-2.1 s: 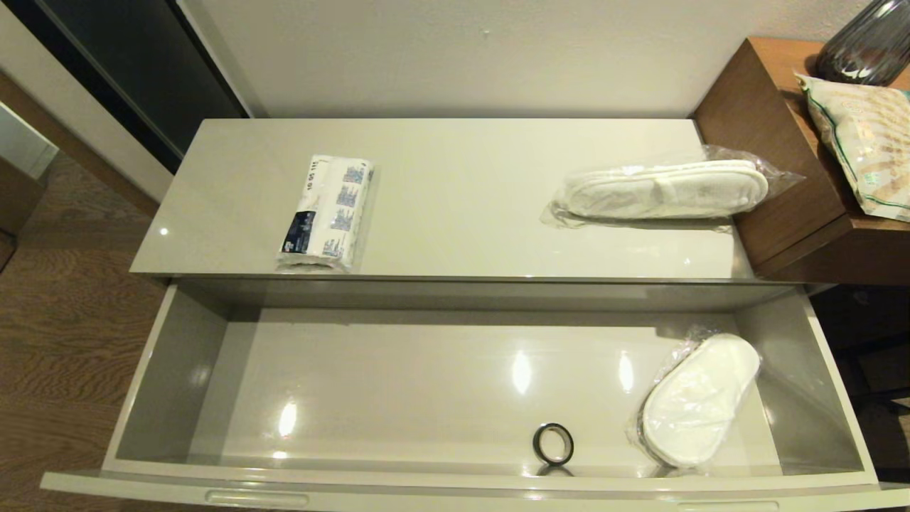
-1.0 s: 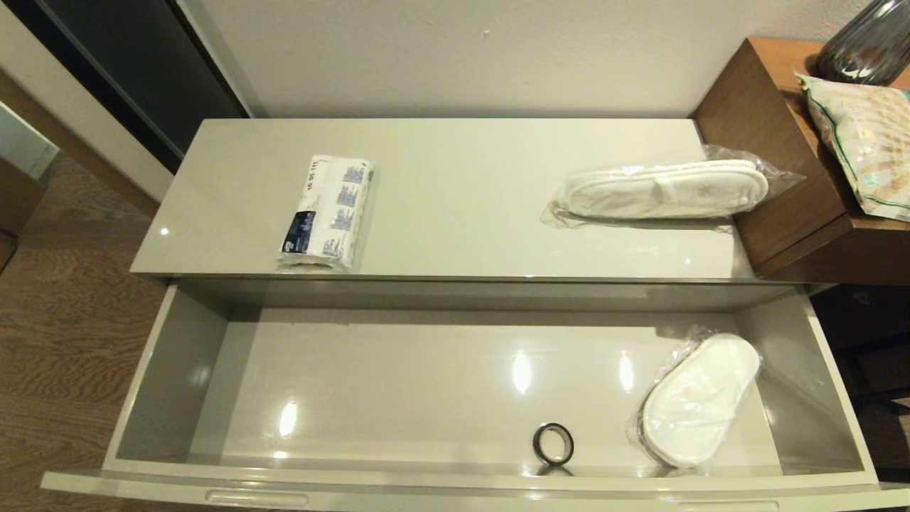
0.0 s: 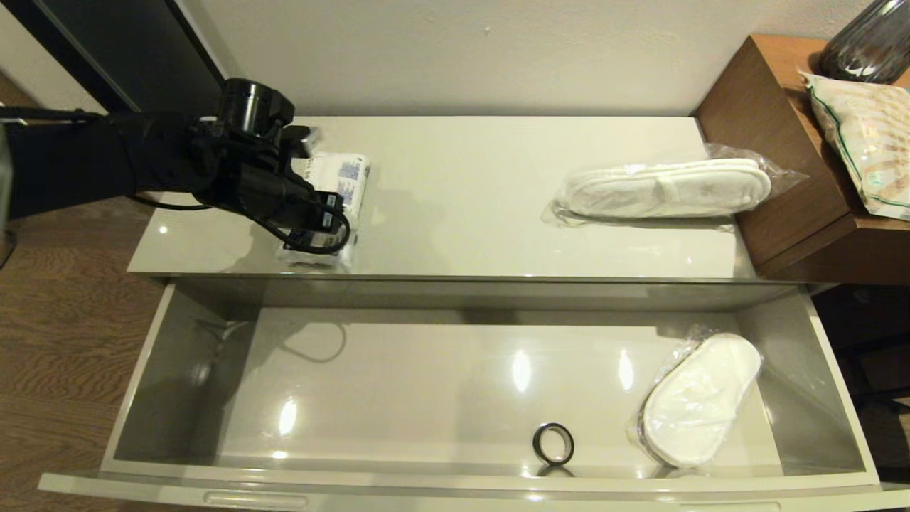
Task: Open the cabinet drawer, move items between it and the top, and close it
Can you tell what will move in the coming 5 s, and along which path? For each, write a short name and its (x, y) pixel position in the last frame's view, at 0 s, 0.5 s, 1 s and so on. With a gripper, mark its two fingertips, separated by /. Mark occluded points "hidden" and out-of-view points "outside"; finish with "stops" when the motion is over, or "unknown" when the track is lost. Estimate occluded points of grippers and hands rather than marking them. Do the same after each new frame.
white and blue tissue pack: (326, 212) (318, 222) (315, 233) (313, 246) (279, 329) (263, 430) (285, 445) (321, 420) (357, 394) stops
left gripper: (346, 236)/(333, 198) (327, 239)/(320, 217) (321, 246)/(315, 230) (320, 253)/(314, 240) (280, 328)/(278, 314) (263, 426)/(262, 410) (252, 464)/(254, 437) (239, 472)/(242, 430) (225, 481)/(230, 424) outside outside

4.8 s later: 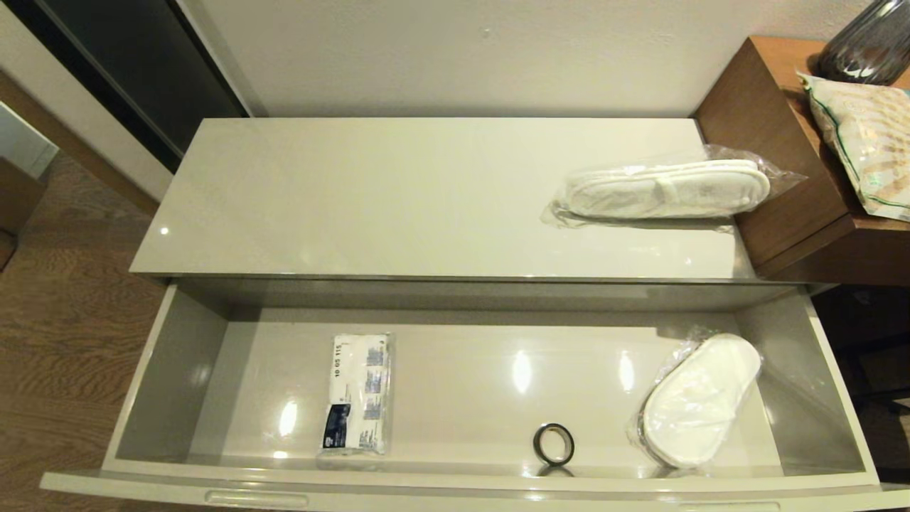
right gripper: outside outside outside outside outside outside outside (828, 141)/(863, 98) (675, 192)/(701, 144) (641, 198)/(660, 162) (651, 194)/(667, 165)

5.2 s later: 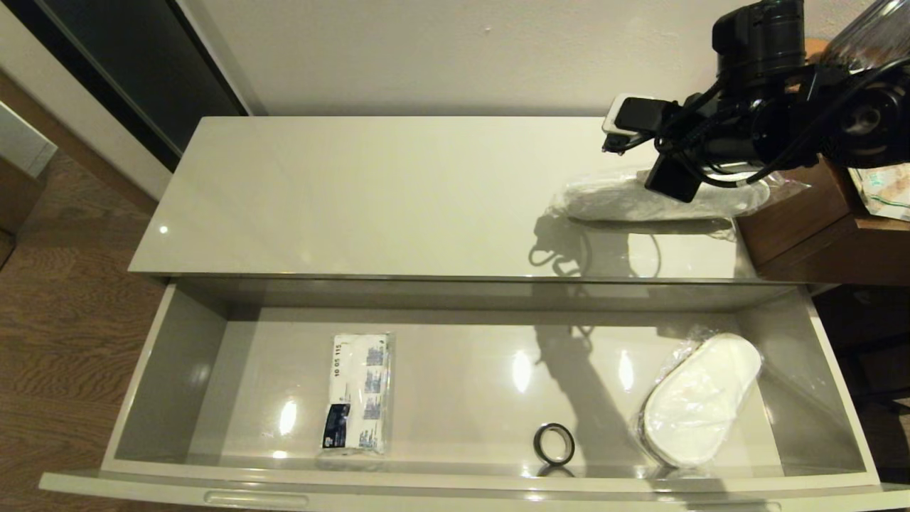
white slippers in plastic wrap: (667, 195) (665, 215) (663, 235) (661, 249) (658, 247) (654, 241) (684, 265) (727, 310) (750, 374) (723, 402) (674, 396)
right gripper: (657, 195)/(673, 165) (661, 219)/(680, 182) (665, 243)/(686, 198) (659, 267)/(683, 215) (635, 275)/(660, 228) (636, 251)/(650, 232) (668, 269)/(680, 253) (712, 305)/(723, 291) (734, 363)/(745, 348) (706, 394)/(717, 380) (655, 395)/(667, 382)

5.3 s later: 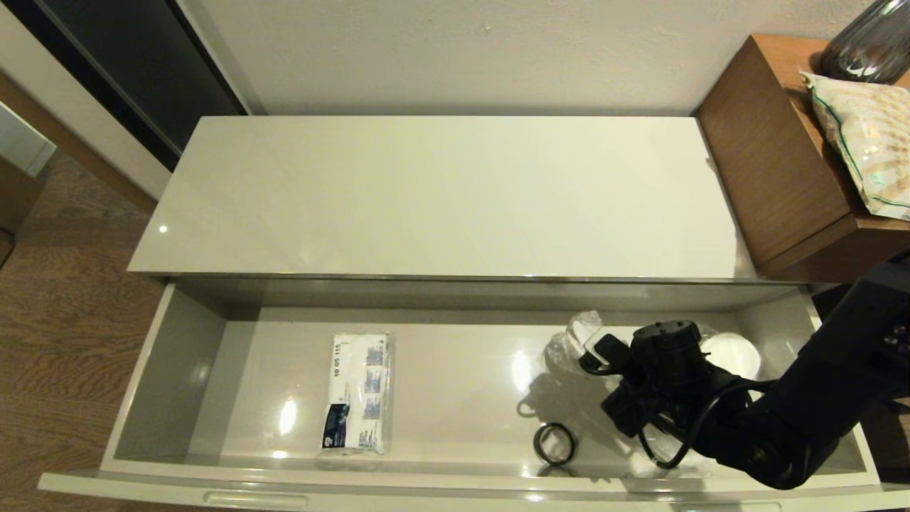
white and blue tissue pack: (357, 394) (357, 394) (357, 394) (357, 394) (357, 394) (357, 394) (357, 394) (358, 389) (360, 370) hidden hidden
white slippers in plastic wrap: (647, 393) (640, 392) (634, 392) (628, 391) (628, 391) (628, 391) (628, 391) (627, 386) (623, 368) hidden hidden
glossy cabinet drawer: (486, 393) (486, 393) (486, 393) (486, 393) (486, 393) (486, 393) (486, 393) (486, 388) (485, 370) (485, 307) (485, 265)
right gripper: (628, 395)/(640, 383) (689, 387)/(711, 360) (750, 379)/(782, 337) (799, 373)/(839, 319) outside outside (754, 511)/(768, 511) (728, 503)/(740, 498) (690, 473)/(699, 462) (670, 374)/(679, 365) (681, 305)/(691, 298)

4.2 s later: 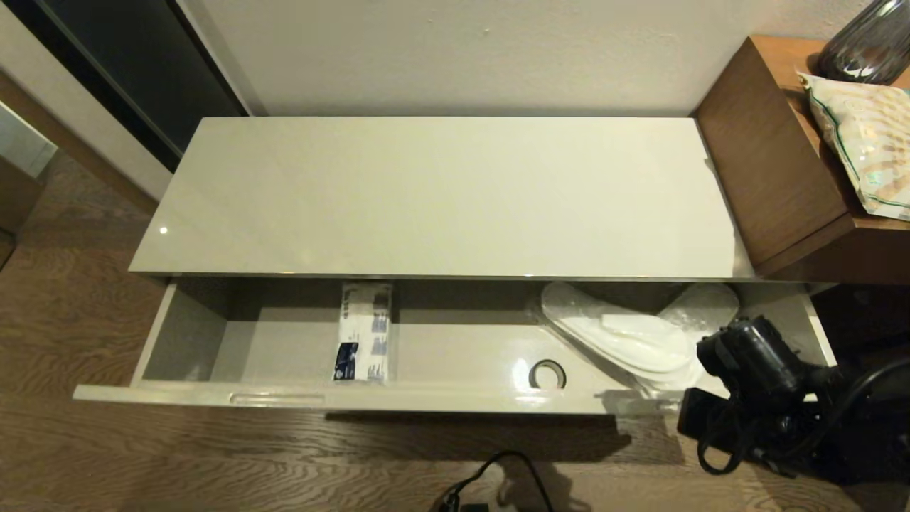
glossy cabinet drawer: (485, 333) (485, 290) (485, 258) stops
right gripper: (664, 415)/(673, 405) (675, 346)/(684, 338) (722, 288)/(731, 280) (859, 260)/(866, 252) outside outside outside outside outside outside outside

